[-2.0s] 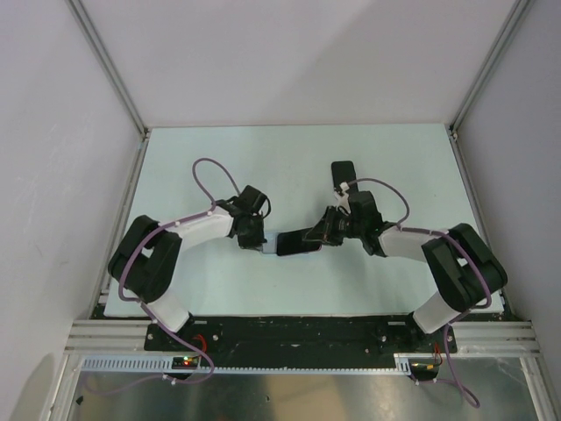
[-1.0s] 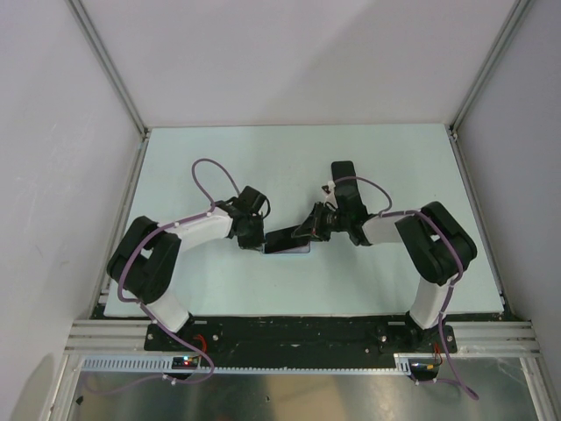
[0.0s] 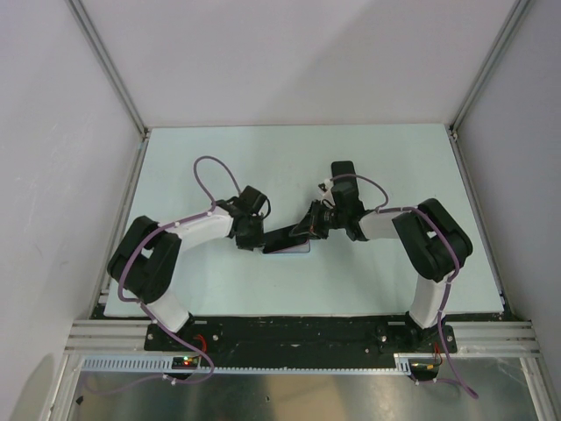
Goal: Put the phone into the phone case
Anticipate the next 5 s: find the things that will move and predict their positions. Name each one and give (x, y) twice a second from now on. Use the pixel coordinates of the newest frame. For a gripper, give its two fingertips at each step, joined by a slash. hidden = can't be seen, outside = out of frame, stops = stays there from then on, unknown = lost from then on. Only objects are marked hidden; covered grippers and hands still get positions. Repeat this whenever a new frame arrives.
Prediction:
black phone: (286, 239) (285, 238) (284, 238) (284, 238) (284, 238) (288, 239) (298, 239) (304, 238) (309, 238) stops
light blue phone case: (286, 243) (285, 243) (284, 242) (284, 242) (284, 242) (287, 243) (295, 241) (300, 240) (306, 240) stops
robot's left gripper: (255, 249)/(262, 248) (263, 225)/(268, 224) (259, 234)/(259, 234) (261, 239)/(261, 239) (262, 239)/(262, 239) (264, 238)/(264, 238) (267, 240)/(267, 240) (267, 240)/(267, 240) (271, 238)/(271, 238) (277, 239)/(277, 239) (281, 239)/(281, 239)
robot's right gripper: (291, 235)/(291, 236) (290, 235)/(291, 236) (289, 235)/(290, 236) (288, 235)/(289, 236) (289, 235)/(290, 236) (295, 236)/(300, 238) (307, 233)/(316, 235) (311, 232)/(328, 235) (314, 232)/(335, 235) (321, 227)/(343, 230) (318, 233)/(339, 234)

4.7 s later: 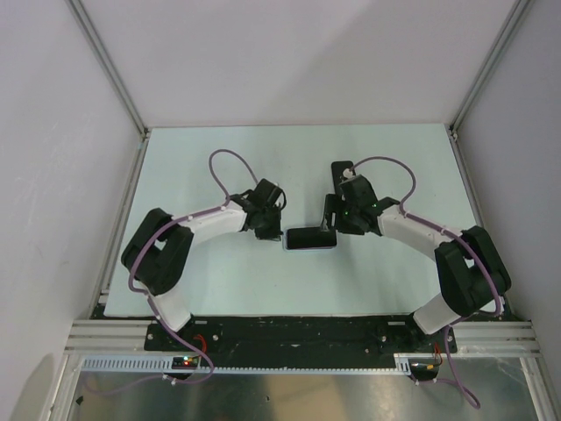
robot's left gripper: (280, 239)/(280, 239) (282, 240)/(282, 240) (284, 240)/(284, 240) (284, 240)/(284, 240) (284, 240)/(284, 240) (291, 225)/(291, 225) (294, 224)/(294, 224) (291, 230)/(291, 230) (291, 230)/(291, 230) (282, 224)/(282, 224) (277, 237)/(277, 237)
robot's right gripper: (322, 228)/(342, 230) (319, 234)/(341, 235) (316, 242)/(335, 241) (316, 242)/(333, 241) (312, 242)/(335, 240) (317, 230)/(338, 230) (317, 231)/(336, 231) (317, 233)/(335, 233) (320, 235)/(332, 235) (318, 237)/(334, 236) (323, 239)/(332, 238)

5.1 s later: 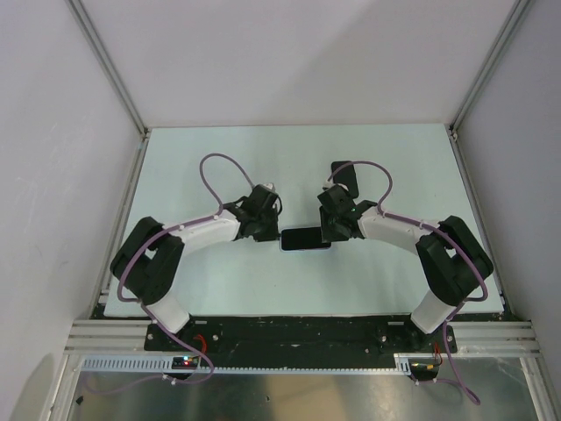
black phone: (306, 239) (305, 239) (305, 239) (305, 239) (305, 239) (305, 239) (302, 242) (299, 245) (295, 249) stops
light blue phone case: (305, 239) (304, 239) (304, 239) (304, 239) (304, 239) (304, 239) (302, 242) (298, 246) (295, 250) stops
robot's left gripper: (278, 238)/(278, 238) (280, 241)/(280, 241) (280, 241)/(280, 241) (281, 241)/(281, 241) (285, 235)/(285, 235) (285, 248)/(285, 248) (291, 263)/(291, 263) (287, 251)/(287, 251) (284, 234)/(284, 234) (273, 253)/(273, 253) (278, 269)/(280, 269)
robot's right gripper: (324, 239)/(331, 238) (326, 239)/(329, 239) (327, 239)/(328, 239) (326, 242)/(327, 242) (308, 248)/(318, 247) (317, 211)/(327, 211) (313, 223)/(318, 223) (318, 235)/(321, 235) (311, 258)/(317, 258) (299, 261)/(310, 261) (298, 267)/(306, 266)

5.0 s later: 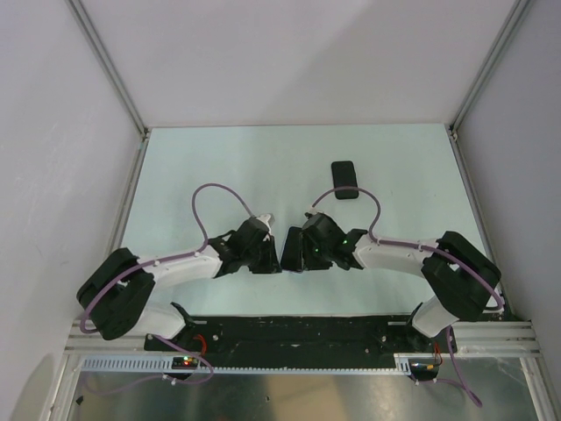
black phone: (295, 249) (295, 249) (295, 249) (295, 249) (293, 247) (292, 246) (291, 246) (291, 246) (291, 246) (293, 245) (299, 227)
light blue phone case: (295, 250) (295, 250) (295, 250) (295, 250) (293, 248) (292, 247) (291, 246) (291, 246) (291, 246) (293, 246) (299, 228)
robot's left gripper: (279, 269)/(280, 269) (278, 267)/(280, 267) (280, 267)/(281, 267) (280, 268)/(280, 268) (280, 268)/(280, 268) (280, 268)/(280, 268) (280, 260)/(283, 260) (253, 236)/(259, 235) (249, 242)/(254, 241) stops
robot's right gripper: (298, 267)/(306, 266) (299, 267)/(304, 267) (299, 268)/(304, 268) (300, 269)/(304, 269) (301, 271)/(306, 270) (300, 264)/(304, 264) (294, 252)/(313, 254) (284, 251)/(311, 250) (280, 253)/(308, 250) (282, 254)/(304, 250) (293, 237)/(313, 235)

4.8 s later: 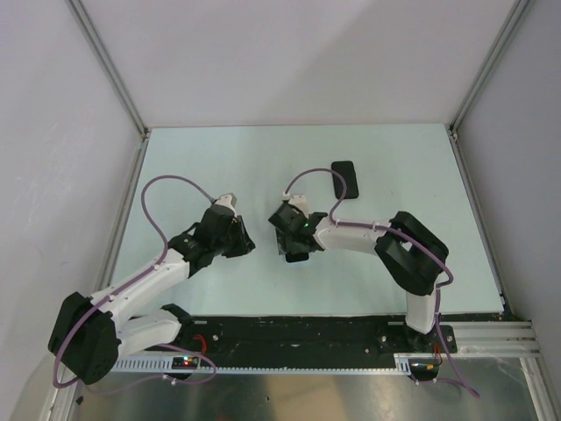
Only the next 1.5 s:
black phone: (295, 241) (308, 196) (310, 181) (309, 180)
light blue phone case: (295, 242) (308, 197) (310, 182) (309, 181)
robot's left gripper: (247, 246)/(253, 244) (248, 246)/(253, 245) (247, 244)/(252, 243) (234, 242)/(260, 237)
robot's right gripper: (287, 247)/(307, 244) (303, 205)/(322, 203) (300, 187)/(323, 185) (306, 180)/(334, 179)

